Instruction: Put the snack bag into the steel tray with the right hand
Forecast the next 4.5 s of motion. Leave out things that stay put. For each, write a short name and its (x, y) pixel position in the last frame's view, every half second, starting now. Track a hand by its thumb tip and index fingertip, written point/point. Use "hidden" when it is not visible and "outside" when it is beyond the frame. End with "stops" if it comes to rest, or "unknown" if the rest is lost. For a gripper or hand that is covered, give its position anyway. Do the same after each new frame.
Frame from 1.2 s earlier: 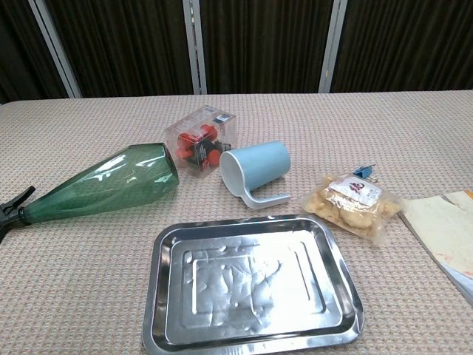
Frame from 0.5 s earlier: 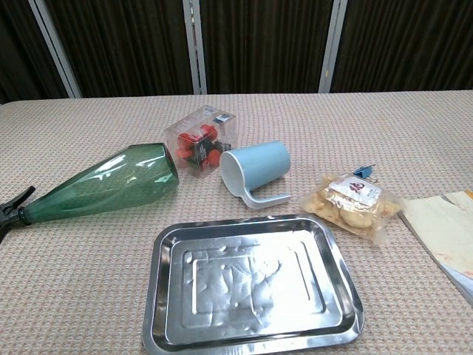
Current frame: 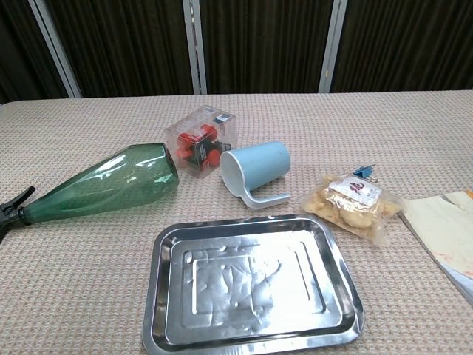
clear snack bag: (353, 206) (353, 206) (353, 206) (353, 206) (351, 207) (352, 202) (334, 201) (285, 243) (259, 291) (259, 291)
right robot hand: outside outside (427, 205)/(385, 114) (375, 221)/(335, 145) (367, 234)/(330, 168) (363, 230)/(331, 176) (345, 226)/(315, 171) (309, 260)/(264, 185) (319, 254)/(268, 166) (369, 200)/(325, 118)

